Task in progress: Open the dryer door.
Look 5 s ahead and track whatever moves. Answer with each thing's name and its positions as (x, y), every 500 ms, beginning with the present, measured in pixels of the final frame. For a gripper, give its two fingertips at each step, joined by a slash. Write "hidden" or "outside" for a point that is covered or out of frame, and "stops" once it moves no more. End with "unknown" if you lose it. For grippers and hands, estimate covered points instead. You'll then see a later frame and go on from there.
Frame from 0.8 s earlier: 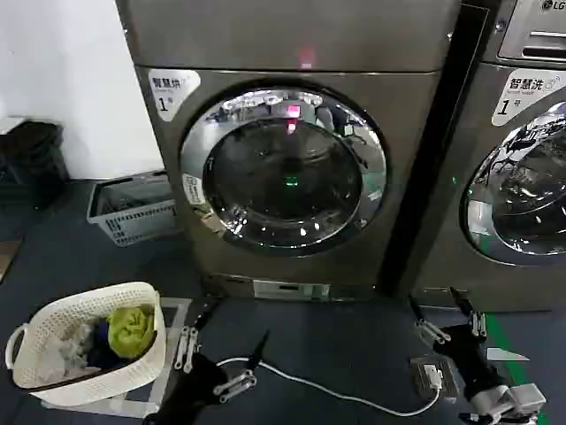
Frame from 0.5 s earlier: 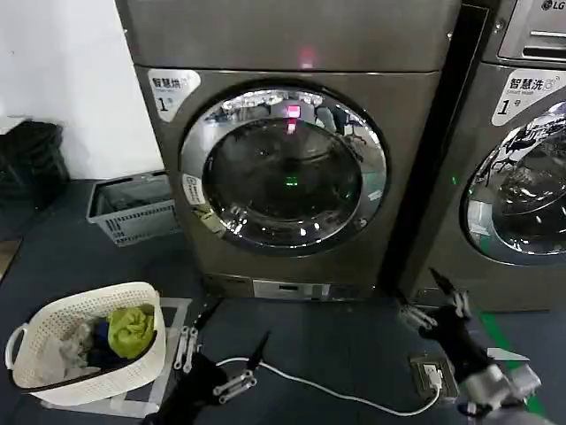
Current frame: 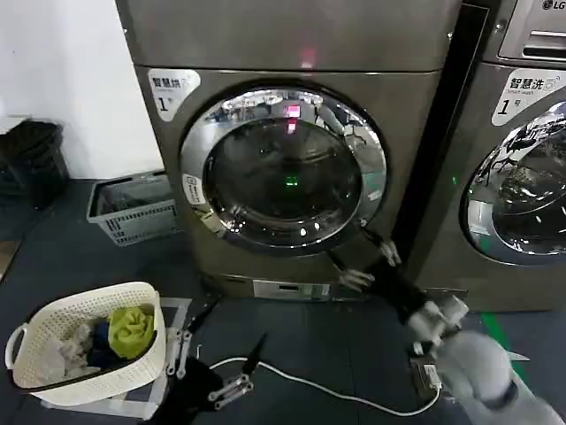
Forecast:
round chrome and glass dryer door: (283, 169) (283, 169) (283, 169) (283, 169) (283, 169) (283, 169) (282, 172) (279, 176) (275, 192) (279, 216) (292, 232)
left gripper: (219, 297)/(266, 333) (214, 298)/(262, 332) (209, 299)/(259, 331) (205, 300)/(255, 330) (202, 299)/(253, 329) (199, 297)/(250, 328) (190, 295)/(243, 324) (159, 286)/(214, 313) (67, 260)/(123, 284) (63, 242)/(114, 266) (136, 225)/(176, 257)
right gripper: (327, 251)/(356, 223) (295, 236)/(325, 208) (263, 221)/(294, 192) (233, 209)/(266, 179) (214, 208)/(246, 177) (195, 207)/(225, 175) (185, 217)/(210, 184) (178, 231)/(197, 195) (184, 270)/(197, 225) (212, 321)/(215, 258) (271, 321)/(266, 259)

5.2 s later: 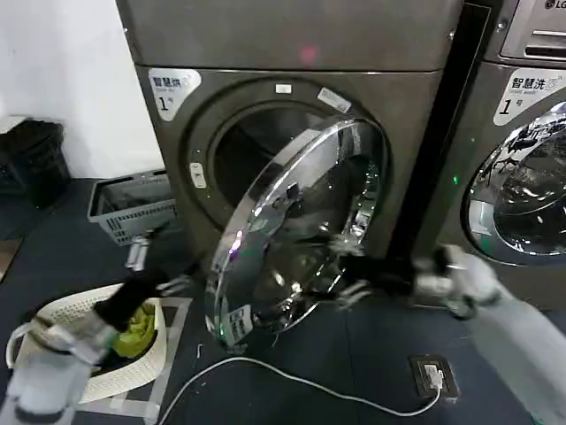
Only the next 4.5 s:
round chrome and glass dryer door: (295, 233) (314, 251) (405, 273) (453, 256) (491, 241) (494, 230) (495, 223) stops
left gripper: (170, 223)/(205, 257) (258, 233)/(279, 279) (324, 243)/(352, 299) (403, 245)/(426, 296) (457, 251)/(474, 296) (409, 269)/(419, 313) (327, 292)/(324, 325) (209, 310)/(194, 325) (146, 309)/(133, 319) (139, 310)/(126, 321)
right gripper: (299, 295)/(294, 242) (471, 308)/(462, 274) outside outside outside outside outside outside outside outside

